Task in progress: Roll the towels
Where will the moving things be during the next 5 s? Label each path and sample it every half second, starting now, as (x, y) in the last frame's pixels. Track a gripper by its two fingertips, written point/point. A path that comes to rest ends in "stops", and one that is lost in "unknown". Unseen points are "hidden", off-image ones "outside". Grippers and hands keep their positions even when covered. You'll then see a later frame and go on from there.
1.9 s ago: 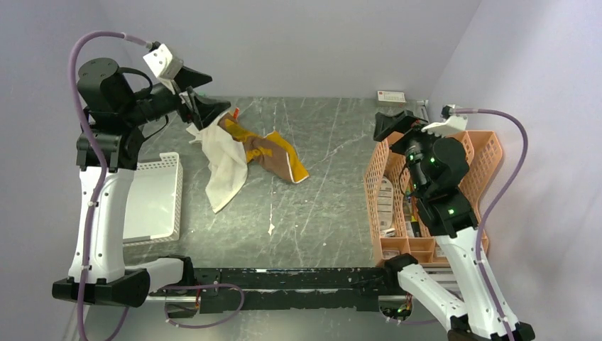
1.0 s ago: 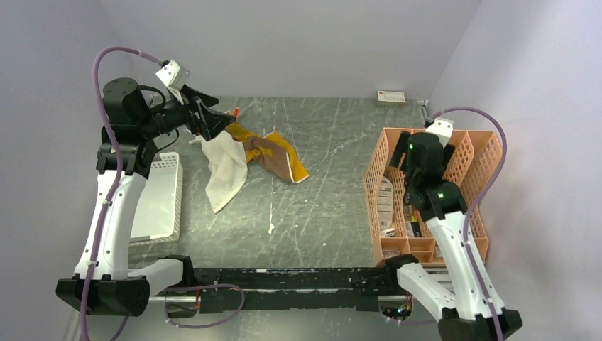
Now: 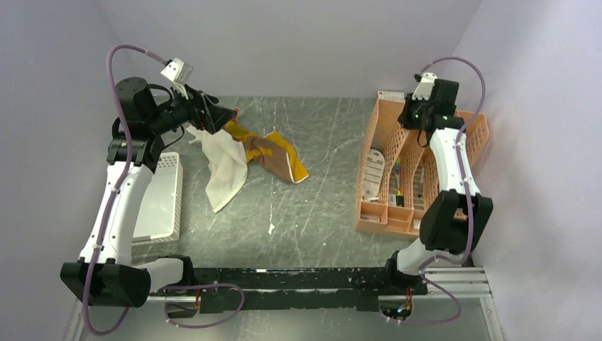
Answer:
yellow and brown bear towel: (269, 152) (269, 152) (269, 152) (269, 152) (269, 152) (269, 152) (269, 152) (269, 152) (269, 152) (268, 152) (298, 137)
orange desk organizer: (420, 168) (410, 127) (407, 113) stops
white plastic basket: (144, 199) (144, 199) (144, 199) (142, 200) (143, 200) (143, 200) (143, 199) (147, 185) (151, 153) (155, 132) (155, 133)
robot's left gripper: (216, 100)/(235, 111) (218, 106)/(237, 112) (217, 116)/(237, 116) (216, 128)/(239, 127) (177, 138)/(203, 131) (169, 161)/(196, 153) (162, 178)/(186, 173) (180, 146)/(182, 146) (191, 112)/(193, 112) (178, 78)/(202, 84) (236, 122)/(260, 125)
robot's right gripper: (399, 118)/(399, 118) (392, 80)/(392, 80) (387, 64)/(387, 64) (374, 62)/(394, 56) (347, 60)/(376, 52) (279, 162)/(297, 149) (279, 162)/(289, 154) (298, 145)/(298, 145) (279, 161)/(295, 151) (275, 155)/(277, 154) (289, 116)/(289, 116)

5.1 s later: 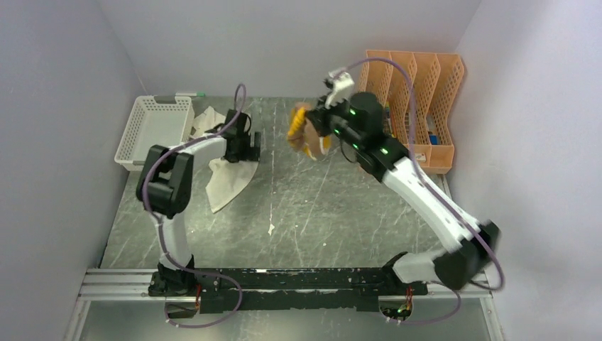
yellow and brown bear towel: (309, 132) (334, 173) (309, 154) (288, 157) (289, 159) (289, 159) (289, 159) (289, 159) (289, 159) (290, 159) (294, 146)
cream white towel: (225, 160) (223, 162) (214, 181) (202, 189) (204, 193) (206, 198) (201, 202) (192, 206) (185, 210) (185, 214) (183, 216)
robot's left gripper: (234, 156)/(257, 157) (244, 160)/(244, 160) (229, 225)/(230, 224) (185, 188)/(185, 187) (172, 183)/(194, 158) (174, 149)/(196, 138) (184, 129)/(203, 124) (172, 107)/(194, 101) (192, 71)/(221, 69) (211, 181)/(236, 174) (189, 218)/(208, 199)
robot's right gripper: (307, 113)/(307, 113) (348, 150)/(348, 150) (303, 131)/(303, 131) (274, 131)/(296, 119) (236, 144)/(253, 131) (228, 181)/(233, 175) (207, 223)/(207, 222) (215, 210)/(226, 190) (289, 138)/(308, 130) (312, 170)/(322, 167) (324, 173)/(324, 173)

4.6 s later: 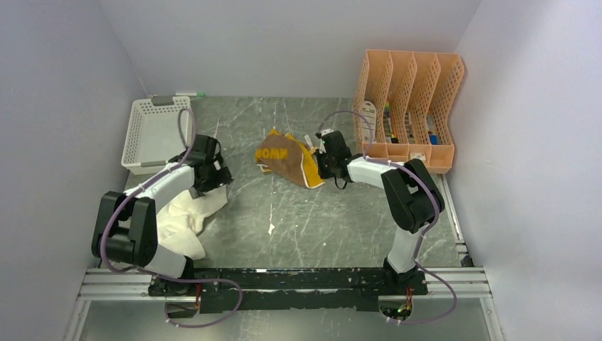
yellow and brown bear towel: (290, 159) (296, 142) (302, 124) (291, 132) (277, 129) (264, 119) (232, 161) (237, 164) (235, 163) (233, 158) (293, 165)
robot's left gripper: (203, 195)/(227, 183) (177, 227)/(192, 204) (138, 230)/(142, 203) (234, 127)/(252, 127) (293, 126)/(299, 130) (258, 112)/(259, 112) (239, 132)/(240, 133) (238, 134)/(238, 134) (236, 134)/(237, 134) (228, 126)/(228, 126) (187, 115)/(218, 131)
robot's right gripper: (320, 173)/(320, 173) (322, 155)/(322, 155) (311, 84)/(311, 84) (275, 73)/(275, 73) (271, 87)/(271, 87) (334, 90)/(352, 89) (278, 180)/(291, 165) (261, 195)/(267, 171) (261, 197)/(266, 178) (273, 174)/(273, 174) (314, 91)/(314, 91)

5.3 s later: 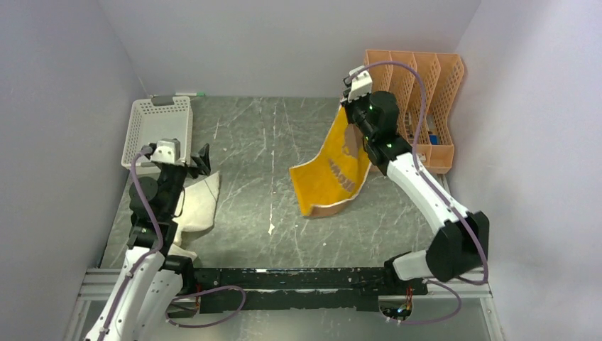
yellow and brown bear towel: (336, 170) (315, 153) (316, 158) (315, 159) (317, 158) (318, 157) (287, 96) (278, 111) (276, 144) (270, 129) (270, 129)
robot's left gripper: (175, 139)/(206, 143) (236, 155)/(257, 157) (276, 182)/(294, 183) (277, 169)/(291, 169) (276, 174)/(288, 173) (284, 169)/(284, 169) (207, 66)/(207, 66) (189, 114)/(190, 114) (228, 125)/(228, 125) (201, 92)/(218, 94) (214, 91)/(223, 92)
robot's right gripper: (345, 96)/(345, 96) (319, 87)/(319, 87) (324, 94)/(324, 94) (325, 94)/(325, 94) (330, 89)/(330, 89) (338, 87)/(338, 87) (352, 72)/(352, 72) (355, 131)/(355, 131) (320, 127)/(320, 127) (325, 102)/(345, 100) (320, 97)/(334, 95)

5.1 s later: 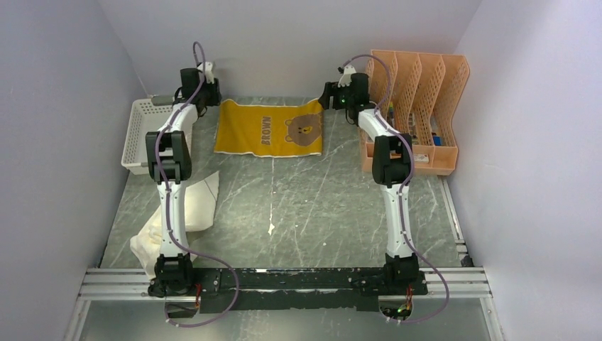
yellow and brown bear towel: (270, 129) (270, 130) (269, 128) (266, 121) (263, 127) (262, 155) (257, 150) (256, 151) (256, 150) (261, 145) (278, 129)
robot's left gripper: (213, 95)/(223, 96) (221, 104)/(231, 106) (225, 106)/(225, 106) (195, 57)/(195, 57) (187, 89)/(187, 89) (208, 105)/(209, 105) (206, 97)/(206, 97) (207, 103)/(208, 103) (207, 104)/(207, 104) (208, 102)/(208, 102) (223, 101)/(223, 101)
robot's right gripper: (319, 99)/(333, 97) (317, 103)/(327, 100) (317, 107)/(317, 107) (329, 64)/(329, 64) (339, 93)/(339, 93) (314, 111)/(335, 105) (324, 128)/(339, 124) (315, 144)/(329, 140) (318, 145)/(324, 143) (326, 132)/(326, 132) (338, 101)/(338, 101)

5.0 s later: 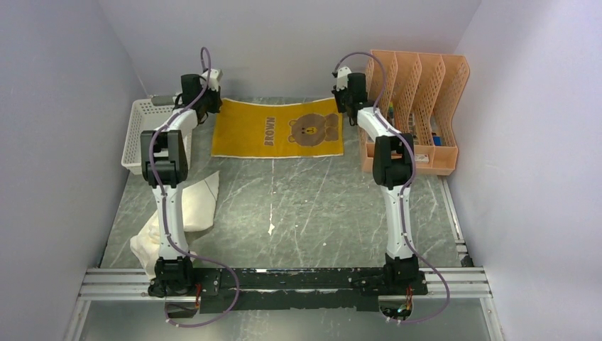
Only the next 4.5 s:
yellow and brown bear towel: (277, 129) (278, 135) (278, 139) (278, 142) stops
robot's left gripper: (222, 101)/(223, 102) (219, 111)/(219, 111) (216, 121)/(216, 121) (216, 126)/(216, 126) (215, 127)/(215, 127) (206, 124)/(224, 131) (193, 86)/(217, 96) (218, 96)/(235, 101) (259, 119)/(274, 125) (243, 130)/(259, 135)
robot's right gripper: (338, 102)/(338, 102) (340, 116)/(340, 116) (344, 125)/(344, 125) (343, 135)/(343, 135) (343, 144)/(343, 144) (340, 147)/(350, 140) (332, 117)/(349, 106) (296, 134)/(313, 120) (301, 145)/(319, 132) (310, 151)/(324, 143)

